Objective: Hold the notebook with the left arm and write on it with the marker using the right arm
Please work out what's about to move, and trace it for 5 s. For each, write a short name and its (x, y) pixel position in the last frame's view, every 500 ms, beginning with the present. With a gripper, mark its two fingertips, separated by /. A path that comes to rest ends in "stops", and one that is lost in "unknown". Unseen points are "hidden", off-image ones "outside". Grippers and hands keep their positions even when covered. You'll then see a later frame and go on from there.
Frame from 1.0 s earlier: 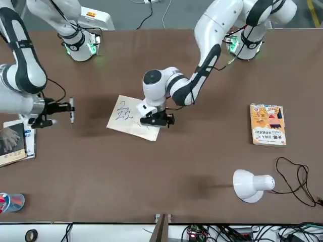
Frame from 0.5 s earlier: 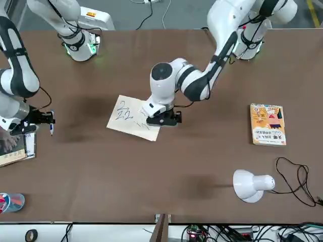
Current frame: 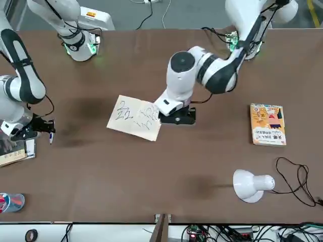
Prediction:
white and blue marker: (51, 132) (53, 134) (54, 136) (58, 136) stops
left gripper: (55, 131)/(51, 130) (56, 133)/(52, 132) (57, 135)/(53, 134) (60, 134)/(56, 133) (63, 134)/(57, 132) (67, 131)/(62, 129) (71, 127)/(68, 124) (53, 116)/(51, 113) (30, 102)/(28, 100) (16, 98)/(14, 95) (20, 103)/(18, 100)
right gripper: (186, 120)/(187, 117) (203, 117)/(204, 114) (220, 114)/(222, 110) (247, 113)/(248, 110) (264, 110)/(266, 107) (274, 99)/(275, 96) (279, 85)/(281, 82) (279, 77)/(280, 74) (277, 72)/(278, 69) (276, 69)/(277, 66) (277, 69)/(278, 66)

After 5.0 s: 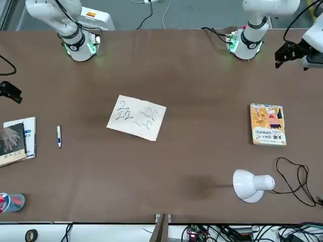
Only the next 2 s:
right gripper: (277, 69)/(278, 66) (287, 70)/(289, 67) (291, 70)/(292, 67) stops

